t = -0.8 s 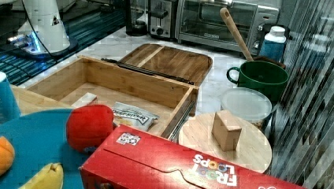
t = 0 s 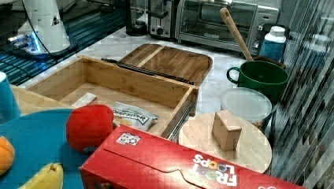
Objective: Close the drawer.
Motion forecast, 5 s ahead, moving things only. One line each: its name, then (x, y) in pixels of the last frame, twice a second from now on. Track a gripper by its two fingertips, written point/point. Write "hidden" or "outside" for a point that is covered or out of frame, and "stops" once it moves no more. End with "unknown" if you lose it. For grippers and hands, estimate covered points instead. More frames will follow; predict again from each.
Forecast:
wooden drawer with black handle: (116, 99) (116, 99) (116, 99) (116, 99) (116, 99) (116, 99) (114, 101) (112, 102) (109, 104) (96, 116) (77, 134)
silver chip bag: (130, 118) (130, 118) (130, 118) (130, 118) (130, 118) (130, 118) (129, 120) (127, 121) (124, 124) hidden hidden
small pale wooden block: (83, 103) (83, 103) (83, 103) (83, 103) (83, 103) (83, 103) (82, 104) (80, 105) (76, 108) hidden hidden
robot gripper: outside outside (172, 38)/(174, 37) (169, 45)/(171, 44) (163, 57)/(166, 56) (158, 67)/(160, 66) (152, 71)/(155, 70) (147, 75)/(149, 74) (141, 79)/(144, 78) (131, 89)/(134, 88) (117, 105)/(121, 103)

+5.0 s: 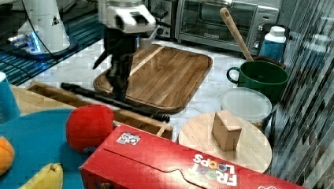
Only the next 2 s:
wooden drawer with black handle: (77, 134) (68, 142) (58, 150) stops
robot gripper: (117, 105)/(121, 103) (110, 111)/(114, 110) (103, 118)/(106, 116) stops

